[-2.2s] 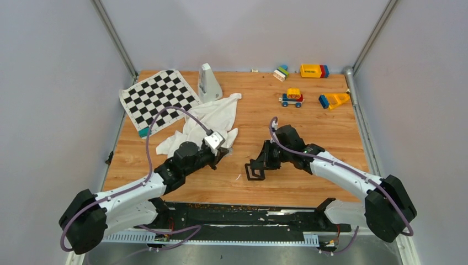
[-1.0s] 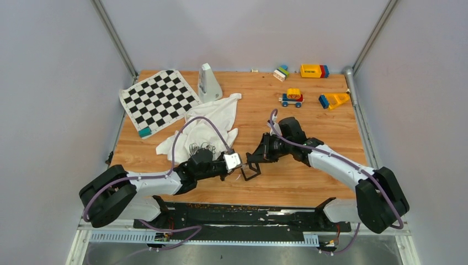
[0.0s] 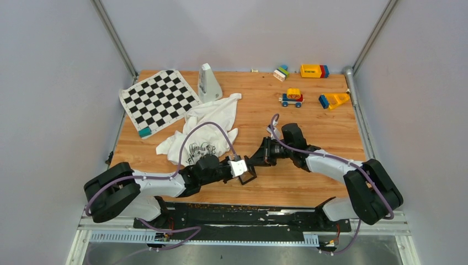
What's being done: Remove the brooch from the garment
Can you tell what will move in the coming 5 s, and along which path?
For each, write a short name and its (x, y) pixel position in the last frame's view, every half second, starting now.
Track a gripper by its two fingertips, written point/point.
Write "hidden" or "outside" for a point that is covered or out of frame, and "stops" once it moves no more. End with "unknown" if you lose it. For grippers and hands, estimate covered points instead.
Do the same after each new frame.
white garment with black lettering: (204, 130) (204, 130) (204, 130) (204, 130) (204, 130) (204, 130) (205, 131) (205, 131) (205, 131) (207, 132) (212, 136)
small black display box: (247, 174) (247, 174) (248, 174) (250, 173) (264, 168) (277, 168) stops
small silvery pink brooch: hidden hidden hidden hidden (267, 168) (277, 168) (278, 168) (278, 168) (278, 168) (278, 168) hidden
robot's left gripper: (243, 166)/(243, 166) (244, 167)/(244, 167) (247, 169)/(247, 169) (248, 173)/(249, 180) (240, 163)/(245, 173) (225, 148)/(233, 156) (199, 135)/(211, 138) (188, 145)/(198, 145) (181, 151)/(194, 148) (203, 150)/(203, 150) (234, 164)/(234, 165)
robot's right gripper: (247, 162)/(247, 163) (247, 163)/(248, 163) (248, 163)/(248, 164) (249, 164)/(250, 164) (260, 160)/(261, 160) (272, 164)/(278, 166) (264, 154)/(277, 157) (241, 161)/(251, 161) (235, 162)/(245, 161) (232, 163)/(240, 162) (240, 167)/(247, 166)

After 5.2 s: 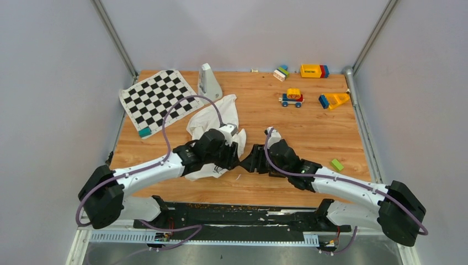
robot's left gripper: (232, 159)/(239, 162) (208, 155)/(218, 158) (208, 160)/(214, 161) (211, 158)/(219, 160) (212, 163)/(212, 163) (207, 161)/(210, 162) (211, 163)/(211, 163) (210, 164)/(210, 164) (213, 165)/(213, 165) (213, 160)/(213, 160) (212, 155)/(212, 155)
robot's right gripper: (240, 164)/(249, 163) (226, 167)/(237, 165) (224, 162)/(224, 162) (220, 166)/(220, 166) (221, 167)/(222, 166) (223, 167)/(223, 167) (223, 167)/(223, 167) (227, 168)/(229, 167) (227, 160)/(228, 160) (227, 153)/(228, 153) (224, 173)/(225, 173)

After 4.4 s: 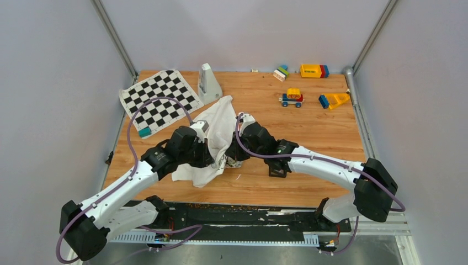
round gold and white brooch: hidden hidden hidden (218, 149) (221, 149) (222, 151) (222, 153) (223, 154) (223, 157) (219, 161) hidden
robot's left gripper: (213, 160)/(213, 160) (212, 156)/(212, 156) (211, 147)/(211, 147) (213, 147)/(213, 147) (219, 148)/(219, 148) (219, 151)/(219, 151) (220, 152)/(220, 152) (221, 154)/(221, 154) (221, 157)/(221, 157) (216, 160)/(216, 160) (211, 160)/(211, 160)
robot's right gripper: (227, 152)/(228, 152) (225, 172)/(226, 172) (221, 167)/(229, 166) (223, 154)/(229, 155) (221, 154)/(224, 155) (224, 154)/(226, 155) (224, 154)/(225, 155) (224, 156)/(225, 157) (223, 160)/(224, 160) (223, 160)/(228, 160) (224, 161)/(234, 161)

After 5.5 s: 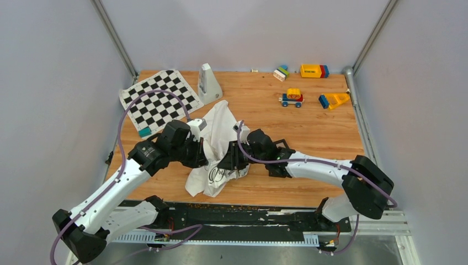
robot's left gripper: (208, 163)/(208, 163) (207, 165)/(207, 165) (210, 158)/(210, 158) (226, 151)/(226, 151) (226, 150)/(226, 150) (225, 151)/(225, 151) (224, 153)/(224, 153) (223, 153)/(223, 153) stops
robot's right gripper: (218, 165)/(222, 164) (227, 144)/(229, 144) (232, 147)/(243, 146) (230, 155)/(235, 153) (228, 156)/(230, 154) (228, 155)/(229, 154) (227, 157)/(227, 156) (225, 158)/(225, 158) (225, 157)/(226, 157) (228, 156)/(229, 157) (231, 156)/(235, 157)

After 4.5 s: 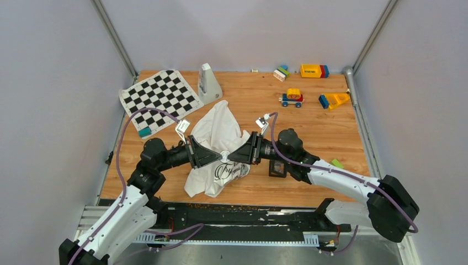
white garment with black lettering: (219, 150) (219, 150) (219, 150) (219, 150) (219, 150) (219, 150) (219, 150) (217, 149) (208, 146) stops
small black display box: hidden hidden hidden hidden hidden hidden hidden (280, 149) (280, 149) (278, 150) (266, 155)
round gold and white brooch: (224, 156) (225, 157) (228, 158) (230, 160) (230, 161) (237, 167) (243, 173) hidden hidden hidden hidden
robot's left gripper: (222, 156)/(222, 156) (221, 156)/(221, 156) (223, 157)/(223, 157) (227, 160)/(227, 160) (227, 161)/(228, 162) (229, 162)/(229, 162) (240, 173)/(240, 173) (231, 164)/(231, 164) (215, 151)/(215, 151) (216, 149)/(216, 149) (220, 148)/(220, 148)
robot's right gripper: (228, 156)/(230, 157) (232, 156)/(235, 157) (235, 159)/(239, 158) (233, 161)/(234, 161) (234, 162)/(234, 161) (234, 162)/(234, 162) (251, 154)/(261, 154) (269, 143)/(280, 144) (272, 146)/(279, 146) (272, 148)/(277, 148) (268, 145)/(269, 145)

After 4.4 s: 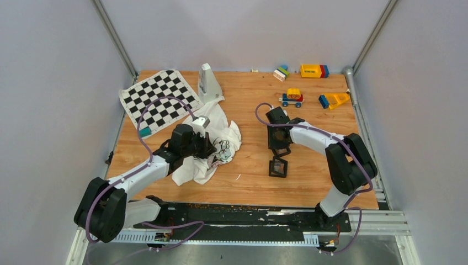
small black display box: (280, 149) (268, 154) (256, 159) (244, 163) (241, 164) (241, 163) (242, 164) (242, 165) (244, 164) (247, 162) (255, 157)
round gold and white brooch: hidden hidden hidden (223, 156) (226, 154) (234, 155) hidden hidden hidden hidden (254, 157)
robot's left gripper: (215, 149)/(215, 149) (219, 149)/(219, 149) (228, 153)/(228, 153) (224, 155)/(224, 155) (222, 149)/(222, 149) (230, 158)/(230, 158) (236, 158)/(236, 158) (236, 161)/(236, 161) (238, 161)/(239, 164) (240, 162)/(244, 170) (234, 156)/(240, 163)
robot's right gripper: (271, 148)/(277, 148) (270, 146)/(271, 146) (252, 143)/(253, 143) (241, 151)/(242, 152) (239, 150)/(239, 151) (240, 150)/(240, 150) (240, 152)/(241, 152) (241, 152)/(241, 153) (242, 151)/(242, 152) (245, 150)/(245, 151) (254, 146)/(255, 146)

